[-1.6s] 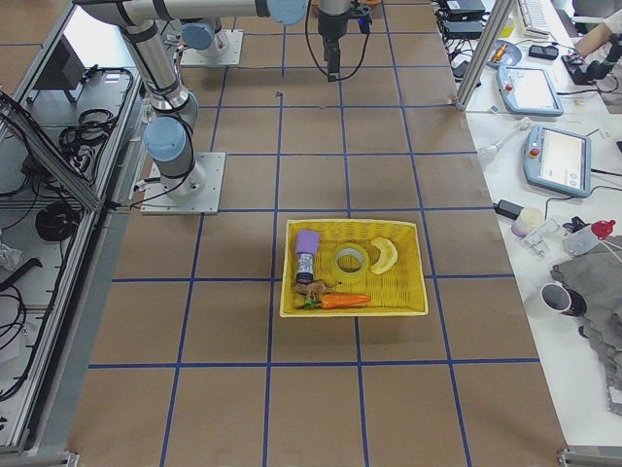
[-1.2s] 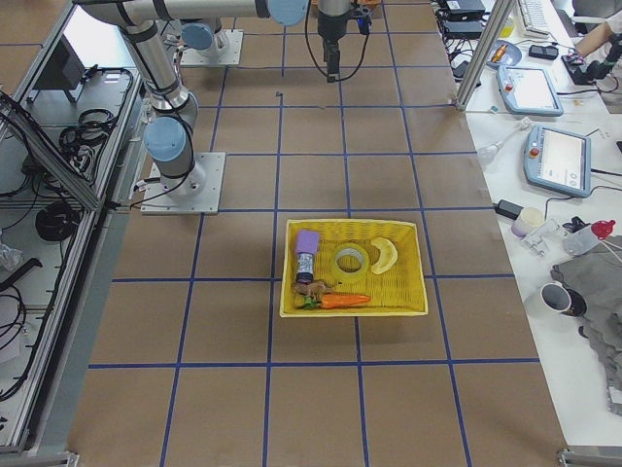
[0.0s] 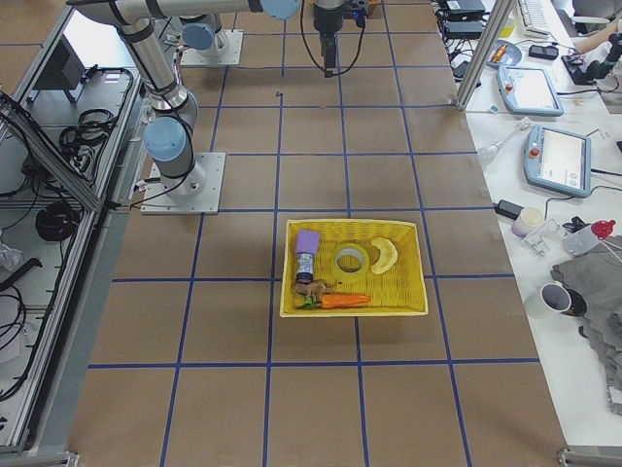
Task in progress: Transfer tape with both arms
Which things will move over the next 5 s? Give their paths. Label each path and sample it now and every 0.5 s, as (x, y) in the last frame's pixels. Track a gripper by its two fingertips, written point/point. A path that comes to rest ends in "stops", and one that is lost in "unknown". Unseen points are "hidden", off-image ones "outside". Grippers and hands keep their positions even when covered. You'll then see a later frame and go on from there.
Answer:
yellow tape roll: (350, 262) (350, 262) (350, 262) (350, 262) (350, 262) (350, 262) (350, 261) (351, 258) (351, 256) (353, 233) (358, 170)
robot's right gripper: (325, 57)/(328, 77) (324, 59)/(327, 78) (325, 64)/(328, 83) (348, 110)/(347, 132) (364, 181)/(363, 205) (363, 229)/(360, 254) (357, 242)/(350, 266) (356, 244)/(348, 264) (352, 249)/(350, 255) (361, 199)/(360, 204) (363, 125)/(361, 129)

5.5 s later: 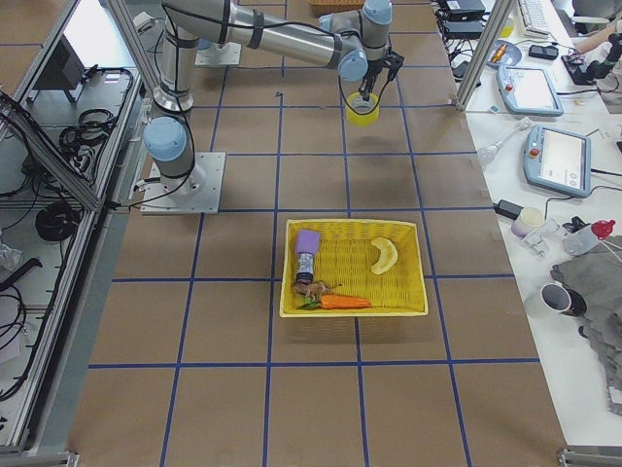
yellow tape roll: (363, 109) (366, 104) (368, 100) (368, 100) (368, 100) (368, 100) (368, 100) (371, 99) (371, 72) (369, 38) (368, 4)
robot's left gripper: outside outside outside outside (326, 24)/(341, 31) (342, 63)/(361, 67) (353, 86)/(372, 90) (359, 95)/(364, 96) (374, 64)/(377, 66) (372, 17)/(373, 19) outside
robot's right gripper: (369, 94)/(367, 98) (375, 87)/(372, 91) (376, 86)/(373, 90) (376, 78)/(369, 90) (374, 76)/(370, 95) (349, 78)/(348, 97) (338, 74)/(338, 93) (336, 72)/(337, 91) (334, 67)/(335, 87) stops

